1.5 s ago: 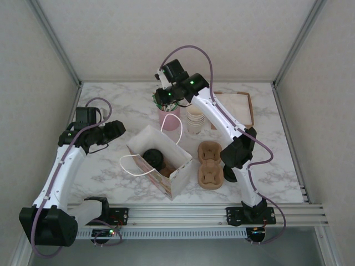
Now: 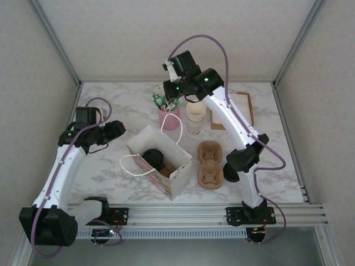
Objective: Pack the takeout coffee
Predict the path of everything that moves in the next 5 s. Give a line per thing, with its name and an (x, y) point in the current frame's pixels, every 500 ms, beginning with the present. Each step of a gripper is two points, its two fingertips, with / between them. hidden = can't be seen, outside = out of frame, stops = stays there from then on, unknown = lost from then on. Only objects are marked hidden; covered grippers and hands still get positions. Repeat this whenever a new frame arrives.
green wrapped straw: (170, 104) (174, 108) (177, 112) (178, 127) (177, 147) (176, 155) (175, 162) stops
robot's left gripper: (114, 134)/(124, 129) (114, 134)/(124, 129) (113, 132)/(124, 127) (112, 132)/(123, 126) (115, 125)/(125, 123) (118, 124)/(127, 122) stops
robot's right gripper: (168, 90)/(168, 90) (172, 86)/(172, 86) (189, 99)/(189, 99) (190, 124)/(190, 124) (182, 141)/(182, 140) (173, 151)/(174, 150) (171, 145)/(176, 141) (230, 110)/(243, 111) (233, 122)/(242, 131) (228, 120)/(235, 129) (227, 117)/(233, 125)

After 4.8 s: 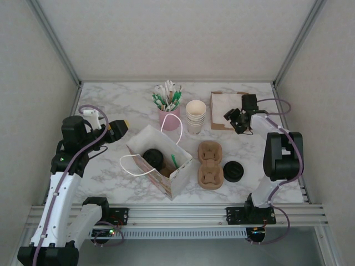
white paper napkin: (231, 110) (231, 110) (231, 110) (231, 110) (231, 110) (231, 110) (231, 109) (232, 107) (235, 100) (235, 82) (209, 100)
robot's right gripper: (227, 119)/(233, 127) (228, 116)/(234, 124) (229, 113)/(234, 120) (229, 112)/(235, 119) (229, 117)/(235, 125) (228, 116)/(234, 124) (229, 113)/(233, 120) (230, 114)/(232, 117) (236, 108)/(236, 108) (234, 94)/(234, 94) (201, 104)/(201, 104)

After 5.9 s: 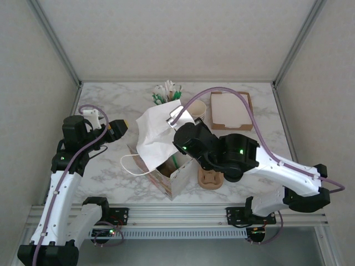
white paper napkin: (163, 133) (165, 122) (164, 138) (160, 149) (159, 156) (161, 157) stops
robot's left gripper: (117, 126)/(128, 123) (118, 126)/(128, 123) (118, 127)/(128, 123) (118, 127)/(128, 123) (118, 127)/(128, 124) (118, 127)/(128, 124) (118, 127)/(128, 124) (109, 126)/(125, 121) (91, 128)/(108, 117) (82, 124)/(102, 114) (83, 133)/(103, 125)
robot's right gripper: (181, 124)/(181, 124) (185, 115)/(185, 115) (177, 129)/(177, 129) (166, 151)/(166, 151) (163, 154)/(163, 154) (165, 155)/(165, 155) (164, 150)/(171, 136) (199, 130)/(223, 112) (219, 112)/(246, 105) (245, 117)/(267, 120) (239, 128)/(259, 130)

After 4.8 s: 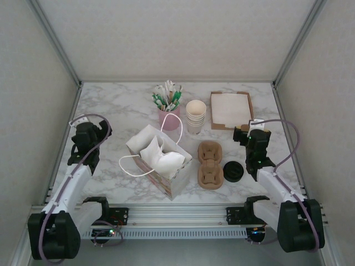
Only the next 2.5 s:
robot's left gripper: (83, 133)/(103, 123) (87, 137)/(107, 130) (91, 133)/(110, 126) (99, 132)/(118, 128) stops
robot's right gripper: (240, 127)/(261, 130) (235, 131)/(255, 133) (233, 131)/(251, 132) stops

